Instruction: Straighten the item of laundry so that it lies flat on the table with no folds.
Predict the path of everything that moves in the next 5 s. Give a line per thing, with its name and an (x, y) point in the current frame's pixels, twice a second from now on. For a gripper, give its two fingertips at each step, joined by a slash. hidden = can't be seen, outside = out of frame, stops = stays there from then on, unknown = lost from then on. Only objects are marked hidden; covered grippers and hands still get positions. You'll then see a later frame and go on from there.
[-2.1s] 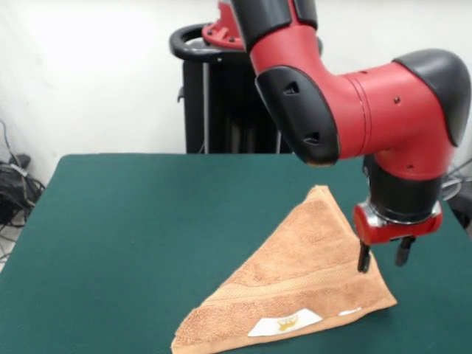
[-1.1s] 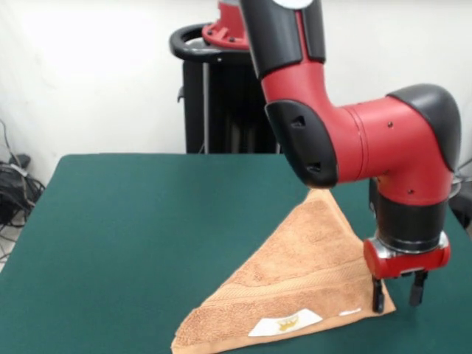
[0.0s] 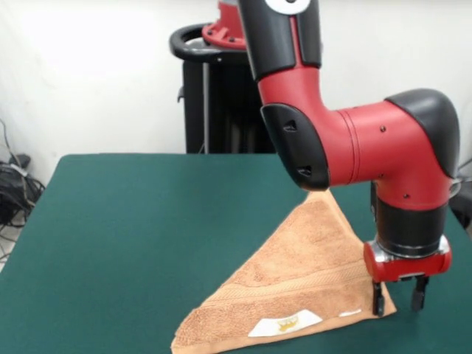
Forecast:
gripper: (420, 309)/(391, 314) (419, 309)/(391, 313) (415, 310)/(386, 314) (414, 312)/(386, 316) (398, 321)/(388, 322) (392, 329)/(392, 329) (395, 329)/(390, 330) (418, 326)/(389, 329) (412, 315)/(384, 319) (404, 286)/(375, 289) (403, 285)/(374, 287)

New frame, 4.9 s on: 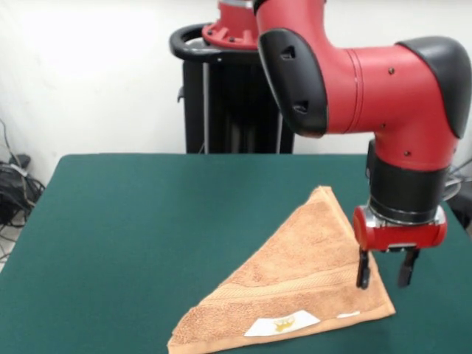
orange towel: (292, 282) (292, 281) (293, 278) (295, 277) (296, 277) (297, 277) (298, 278) (299, 279) (299, 279) (299, 278) (300, 275)
gripper: (404, 284)/(375, 286) (388, 292)/(360, 294) (376, 284)/(349, 286) (383, 269)/(356, 271) (393, 262)/(366, 264) (393, 269)/(367, 271) (393, 269)/(367, 271) (385, 272)/(365, 273) (375, 274)/(374, 274) (374, 274)/(374, 274) (376, 265)/(376, 265)

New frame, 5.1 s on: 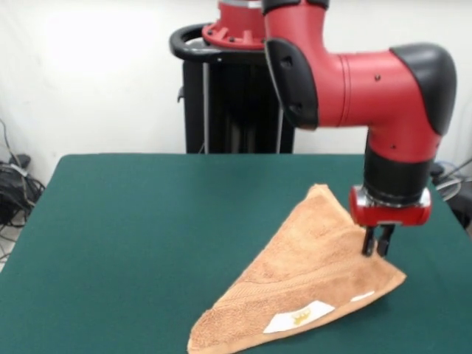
orange towel: (301, 274) (318, 266) (334, 256) (340, 247) (349, 232) (381, 239) (379, 239) (376, 233) (365, 226) (350, 221) (356, 213)
gripper: (379, 258)/(378, 258) (393, 226)/(393, 226) (407, 204)/(407, 204) (406, 191)/(406, 191) (407, 169)/(406, 169) (406, 151)/(405, 151) (398, 155)/(397, 155) (383, 154)/(382, 154) (345, 142)/(345, 142) (342, 129)/(341, 129) (359, 126)/(359, 126)

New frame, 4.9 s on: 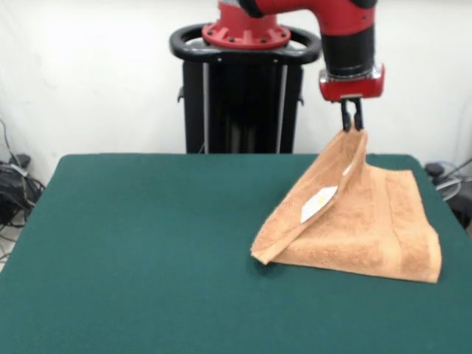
orange towel: (357, 218) (352, 193) (341, 179) (341, 185) stops
gripper: (358, 128)/(357, 128) (352, 113)/(351, 113) (337, 97)/(336, 97) (341, 86)/(323, 93) (351, 87)/(333, 94) (379, 96)/(358, 100) (403, 108)/(382, 110) (420, 121)/(397, 121) (441, 147)/(415, 147) (465, 171)/(436, 171) (455, 193)/(423, 192)

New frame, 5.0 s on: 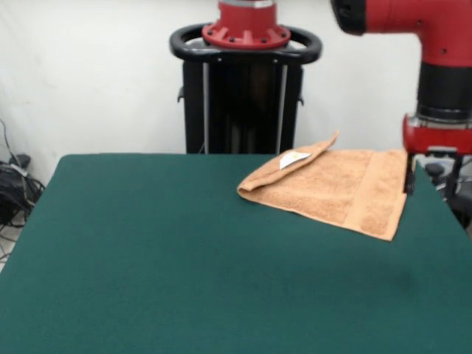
gripper: (454, 193)/(423, 192) (420, 204)/(390, 201) (417, 225)/(389, 222) (415, 234)/(389, 231) (416, 233)/(390, 231) (416, 236)/(391, 233) (416, 237)/(391, 234) (405, 238)/(405, 238) stops

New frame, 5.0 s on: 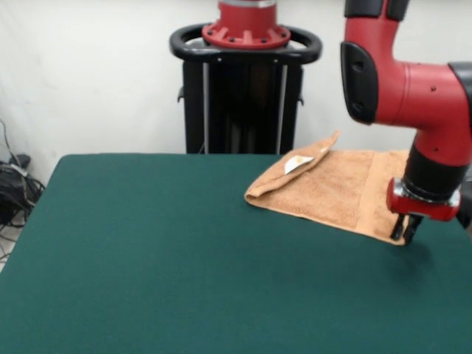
orange towel: (347, 188) (347, 188) (347, 188) (347, 189) (349, 190) (359, 200) (370, 211) (379, 222) (383, 225) stops
gripper: (405, 240)/(405, 240) (406, 240)/(406, 240) (406, 240)/(406, 240) (406, 240)/(406, 240) (408, 241)/(408, 241) (421, 250)/(421, 250) (446, 270)/(446, 270) (464, 287)/(464, 287) outside outside outside

